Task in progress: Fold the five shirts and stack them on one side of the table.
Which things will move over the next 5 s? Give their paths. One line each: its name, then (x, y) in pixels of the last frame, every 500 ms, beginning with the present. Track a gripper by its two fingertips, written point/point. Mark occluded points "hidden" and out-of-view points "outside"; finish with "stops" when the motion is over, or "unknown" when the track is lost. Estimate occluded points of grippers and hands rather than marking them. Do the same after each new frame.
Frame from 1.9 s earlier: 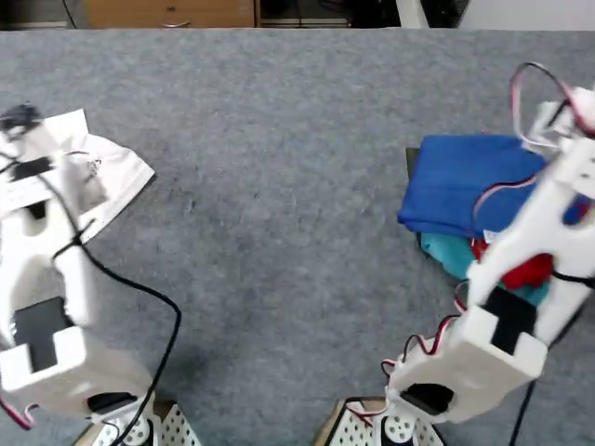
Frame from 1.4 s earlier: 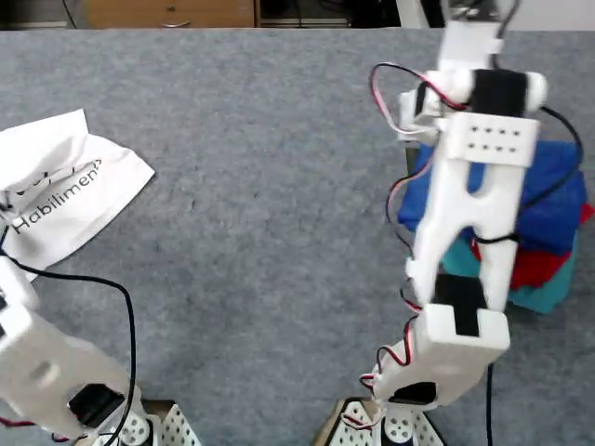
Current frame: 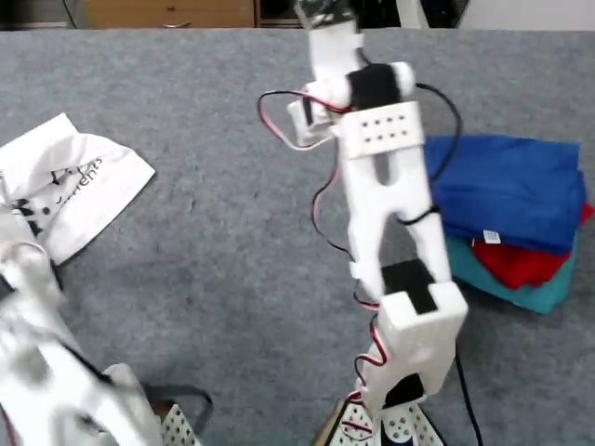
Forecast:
white printed T-shirt: (60, 209) (81, 248) (86, 256) (86, 256) (86, 256) (98, 262) (114, 270) (135, 273) (157, 274) (165, 275) (166, 273)
left gripper: (11, 225)/(20, 220) (42, 231)/(72, 219) (12, 206)/(52, 184) (7, 196)/(36, 178) (43, 191)/(56, 183) (105, 193)/(114, 190) (171, 196)/(180, 197) (138, 220)/(153, 218) (81, 249)/(102, 243) (52, 277)/(73, 266) (58, 283)/(78, 272)
right gripper: (321, 125)/(342, 121) (304, 131)/(325, 125) (301, 132)/(322, 126) (301, 132)/(322, 126) (301, 132)/(322, 126) (312, 133)/(334, 128) (326, 134)/(348, 130) (295, 149)/(317, 143) (251, 167)/(274, 159) (234, 188)/(257, 178) (245, 190)/(260, 183)

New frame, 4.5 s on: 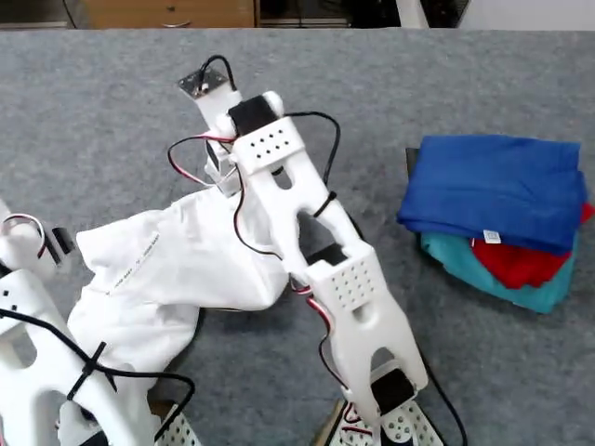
white printed T-shirt: (165, 275) (166, 273) (169, 271) (169, 271) (171, 270) (175, 265) (192, 221) (232, 171) (234, 165) (230, 159) (223, 154)
left gripper: (52, 277)/(73, 266) (58, 283)/(78, 272) (58, 283)/(78, 272) (58, 283)/(78, 272) (58, 283)/(78, 272) (58, 283)/(78, 272) (79, 260)/(104, 253) (186, 247)/(214, 256) (171, 236)/(187, 238) (144, 198)/(163, 190) (109, 141)/(141, 122)
right gripper: (234, 188)/(257, 178) (245, 190)/(260, 183) (258, 173)/(273, 167) (251, 182)/(267, 176) (252, 181)/(265, 177) (259, 158)/(268, 155) (275, 61)/(284, 59) (347, 4)/(356, 2) (347, 5)/(356, 3) (341, 8)/(350, 6) (332, 13)/(340, 10)

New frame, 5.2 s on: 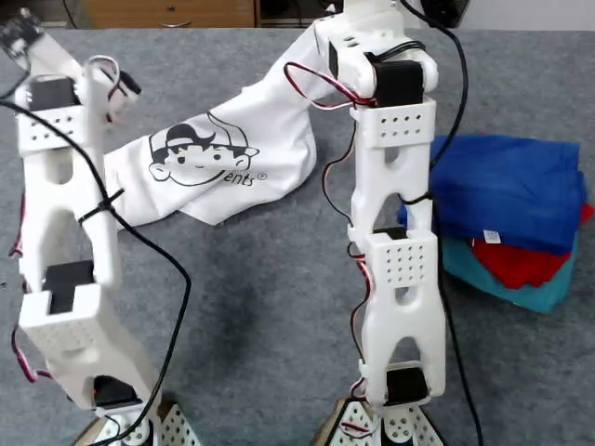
white printed T-shirt: (220, 151) (220, 151) (220, 151) (217, 151) (214, 141) (193, 151) (188, 161) (183, 170) (181, 174) (181, 174) (181, 179)
left gripper: (95, 119)/(132, 95) (197, 184)/(236, 191) (193, 212)/(229, 210) (197, 210)/(205, 210) (146, 167)/(154, 167) (100, 158)/(110, 156) (92, 173)/(109, 168) (84, 187)/(108, 180) (95, 204)/(120, 197) (118, 223)/(141, 218) (137, 238)/(158, 234)
right gripper: (328, 15)/(337, 12) (326, 15)/(335, 12) (326, 15)/(335, 12) (326, 15)/(335, 12) (330, 16)/(338, 13) (337, 16)/(346, 13) (318, 25)/(334, 20) (300, 35)/(323, 27) (291, 66)/(314, 58) (289, 111)/(308, 105) (289, 152)/(305, 149)

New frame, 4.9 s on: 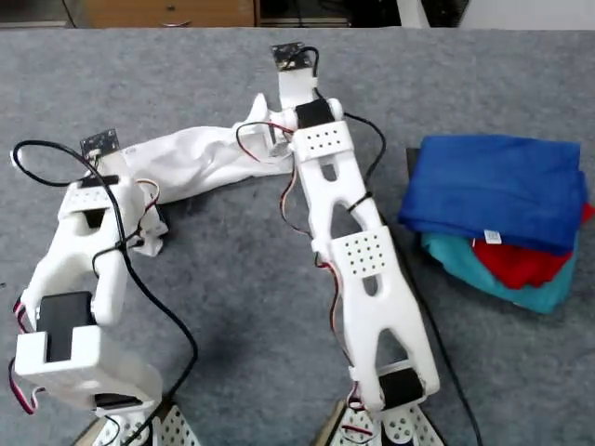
white printed T-shirt: (181, 174) (177, 201) (174, 229) (176, 251) (183, 269) (188, 281) (188, 281) (188, 281) (188, 281) (190, 265) (194, 258)
left gripper: (137, 238)/(158, 234) outside outside outside outside (6, 303)/(19, 290) (10, 306)/(25, 296) (11, 307)/(26, 297) (11, 307)/(26, 297) (25, 299)/(54, 287) (68, 312)/(103, 323)
right gripper: (287, 147)/(303, 143) (297, 174)/(310, 170) (307, 200)/(318, 197) (314, 215)/(326, 212) (319, 223)/(335, 219) (323, 229)/(341, 224) (325, 232)/(342, 227) (322, 231)/(337, 226) (324, 227)/(334, 224) (330, 191)/(338, 189) (328, 175)/(336, 173)

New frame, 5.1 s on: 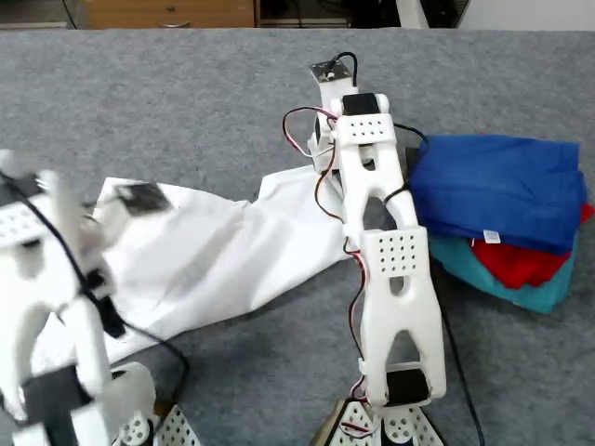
white printed T-shirt: (195, 257) (195, 257) (195, 257) (195, 257) (195, 257) (195, 257) (195, 257) (195, 257) (195, 254) (195, 251) (199, 233)
left gripper: (78, 316)/(113, 333) (101, 298)/(139, 316) (118, 283)/(159, 302) (115, 278)/(153, 298) (112, 274)/(147, 294) (114, 277)/(149, 297) (117, 280)/(151, 301) (119, 283)/(152, 305) (114, 259)/(138, 273) (108, 235)/(123, 242) (105, 221)/(114, 223)
right gripper: (327, 173)/(336, 171) (327, 173)/(336, 171) (327, 173)/(336, 171) (327, 173)/(336, 171) (327, 173)/(336, 171) (327, 173)/(336, 171) (327, 173)/(336, 171) (327, 173)/(336, 171) (326, 165)/(335, 163) (325, 157)/(333, 155) (339, 124)/(351, 122)

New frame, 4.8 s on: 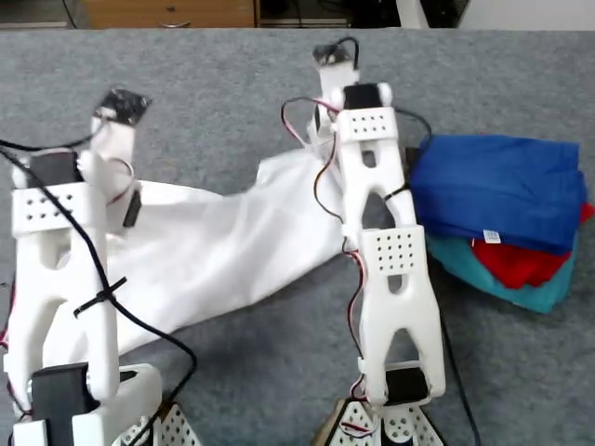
white printed T-shirt: (195, 249) (205, 208) (214, 167) (265, 256) (191, 200) (181, 188) (178, 184) (187, 206) (188, 218) (190, 231) (191, 239)
left gripper: (105, 221)/(114, 223) outside outside outside (3, 169)/(12, 167) (19, 121)/(28, 118) (12, 120)/(20, 117) (33, 178)/(42, 175) (41, 223)/(50, 220) (49, 268)/(58, 266) (54, 295)/(63, 293)
right gripper: (324, 152)/(333, 151) (361, 82)/(378, 80) (398, 11)/(424, 9) (430, 48)/(452, 30) outside outside outside (251, 89)/(260, 85) (269, 169)/(278, 164) (287, 248)/(295, 243) (297, 295)/(306, 291)

